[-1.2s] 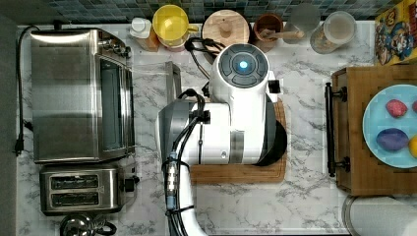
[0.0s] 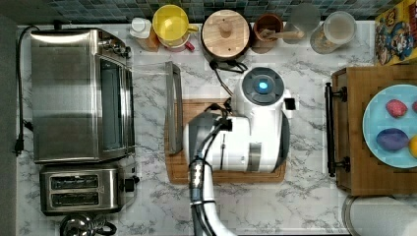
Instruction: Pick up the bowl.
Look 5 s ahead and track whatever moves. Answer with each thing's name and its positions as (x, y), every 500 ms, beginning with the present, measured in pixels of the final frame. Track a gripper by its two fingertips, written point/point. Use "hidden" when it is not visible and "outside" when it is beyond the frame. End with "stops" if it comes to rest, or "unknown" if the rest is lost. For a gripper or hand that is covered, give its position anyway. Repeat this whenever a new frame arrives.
black bowl: (261, 140) (261, 140) (261, 140) (261, 140) (261, 140) (261, 140) (261, 140) (262, 135) (256, 138) (248, 125) (231, 101)
gripper: (246, 124)/(241, 120) (284, 141)/(270, 127) (300, 156)/(289, 143) (295, 153)/(282, 142) (291, 166)/(279, 153) (292, 164)/(280, 152) (285, 165)/(273, 154) (282, 158)/(277, 154) (280, 158)/(276, 154) (269, 153)/(265, 150) (256, 119)/(251, 116)

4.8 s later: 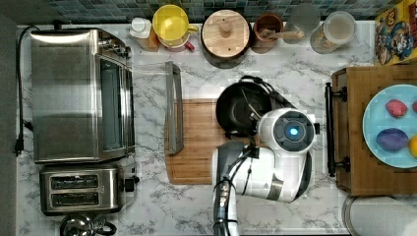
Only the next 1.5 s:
black bowl: (244, 110) (218, 92) stops
gripper: (266, 131)/(262, 127) (239, 110)/(233, 106) (236, 111)/(230, 108) (245, 113)/(239, 110)

